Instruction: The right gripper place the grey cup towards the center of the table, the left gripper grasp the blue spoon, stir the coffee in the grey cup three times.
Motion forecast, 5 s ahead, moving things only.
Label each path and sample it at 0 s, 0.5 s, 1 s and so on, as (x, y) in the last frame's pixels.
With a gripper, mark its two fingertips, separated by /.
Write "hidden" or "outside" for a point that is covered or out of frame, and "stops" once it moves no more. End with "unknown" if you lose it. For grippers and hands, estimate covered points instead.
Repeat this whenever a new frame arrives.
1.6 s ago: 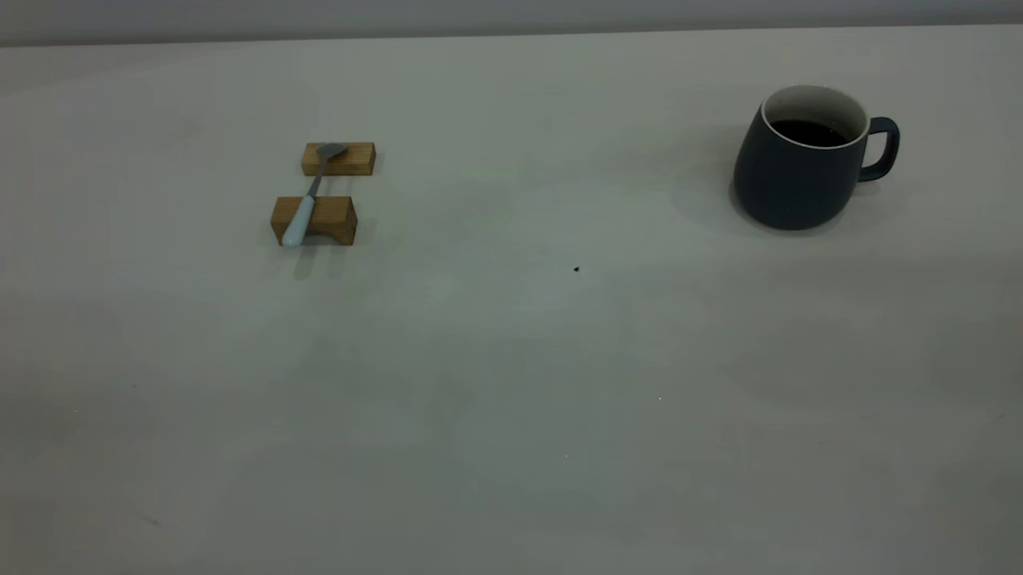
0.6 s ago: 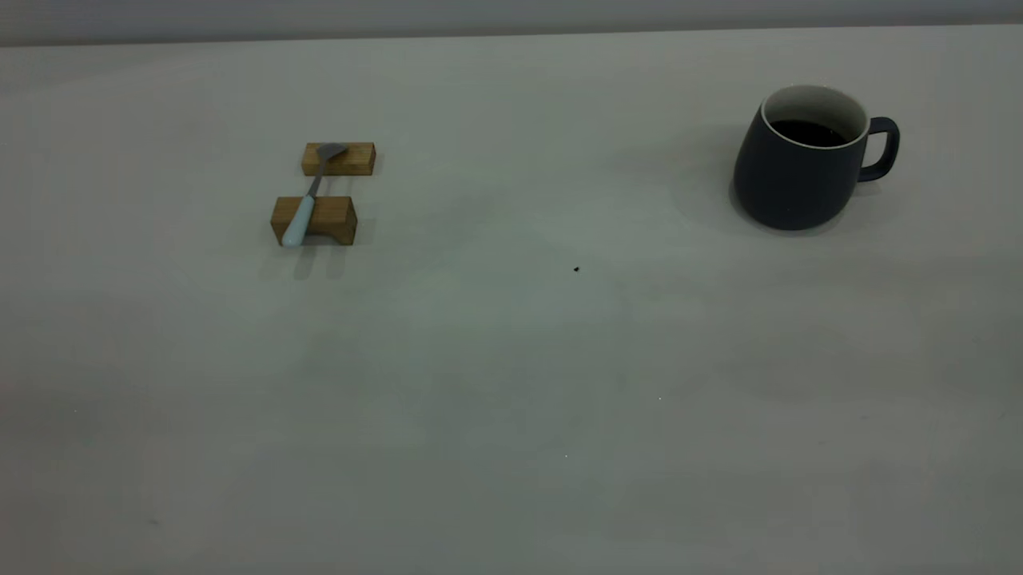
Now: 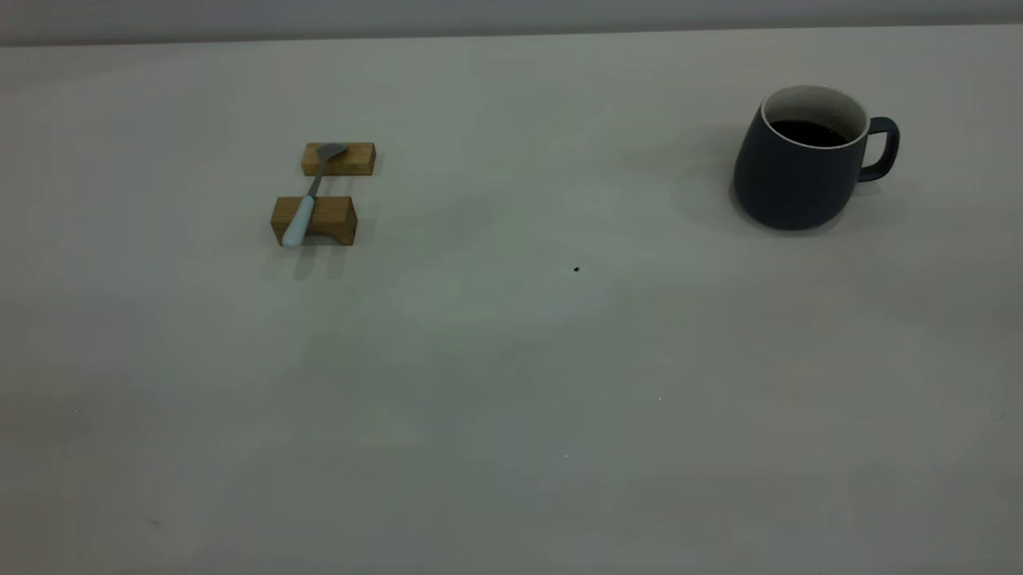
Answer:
dark grey cup of coffee: (807, 158) (807, 158) (807, 158) (807, 158) (807, 158) (807, 158) (793, 158) (762, 162) (659, 189) (609, 202) (572, 211)
robot's right gripper: outside outside (979, 25)/outside (935, 105)/(955, 49) (911, 140)/(915, 83) (891, 158)/(888, 102) (864, 170)/(857, 117) (829, 183)/(831, 168) (723, 211)/(727, 198) (636, 229)/(642, 214) (630, 231)/(638, 212)

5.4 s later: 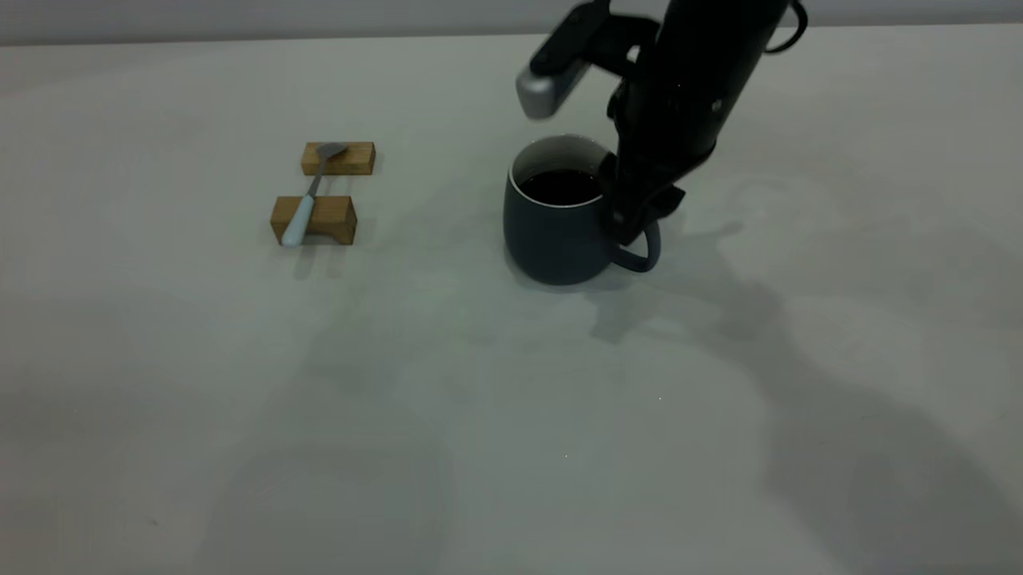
robot's left gripper: outside outside outside outside outside outside outside outside outside outside/(12, 94) (161, 180)/(249, 173)
robot's right gripper: (618, 233)/(637, 195) outside outside outside outside outside stops

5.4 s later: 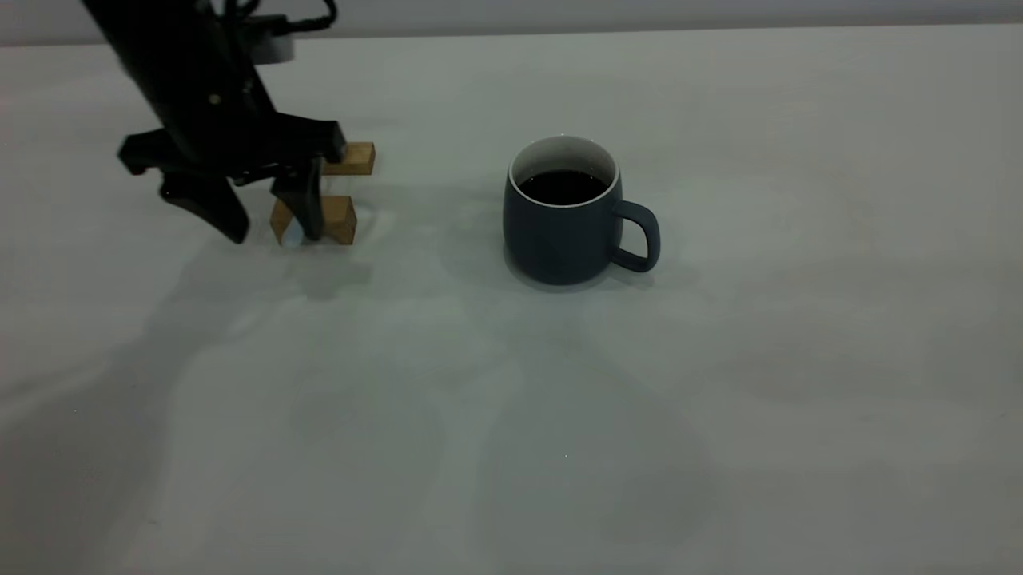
blue-handled spoon: (312, 196) (312, 198) (310, 153) (430, 31) (561, 46) (589, 126) (578, 153) (614, 158) (580, 146) (598, 168) (579, 146)
robot's left gripper: (245, 233)/(320, 231) (287, 243)/(331, 241) (298, 195)/(318, 192) (452, 10)/outside outside (641, 70)/(643, 54) (622, 101)/(624, 85) (651, 105)/(651, 91) (619, 103)/(620, 88) (640, 115)/(640, 103) (612, 106)/(613, 90)

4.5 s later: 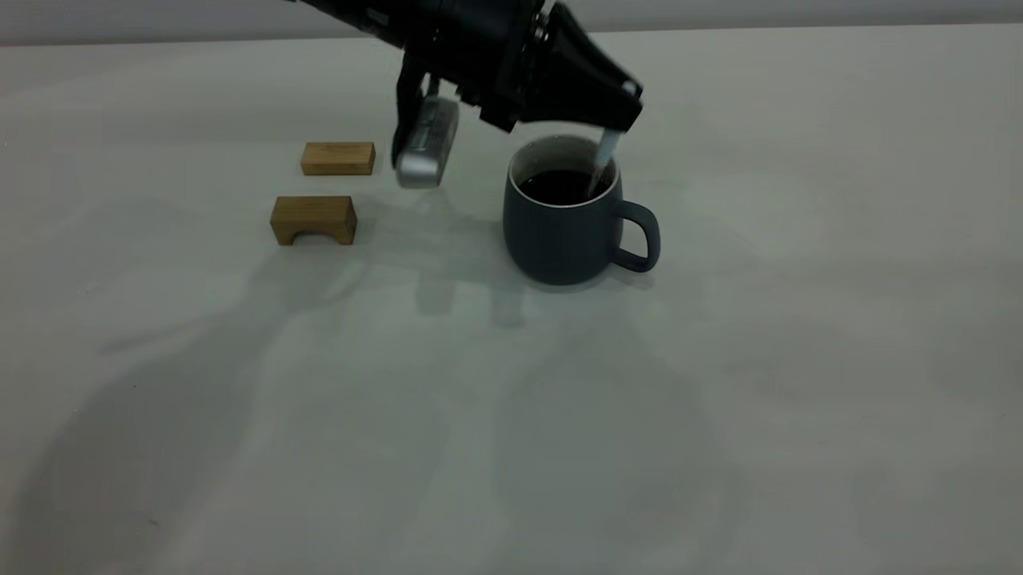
blue-handled spoon: (599, 169) (578, 145) (590, 169) (549, 166) (556, 208) (566, 213) stops
robot's left gripper: (637, 119)/(638, 107) (614, 104)/(616, 88) (639, 118)/(640, 106) (589, 125)/(591, 112) (593, 129)/(602, 89) (366, 28)/outside outside outside outside outside outside

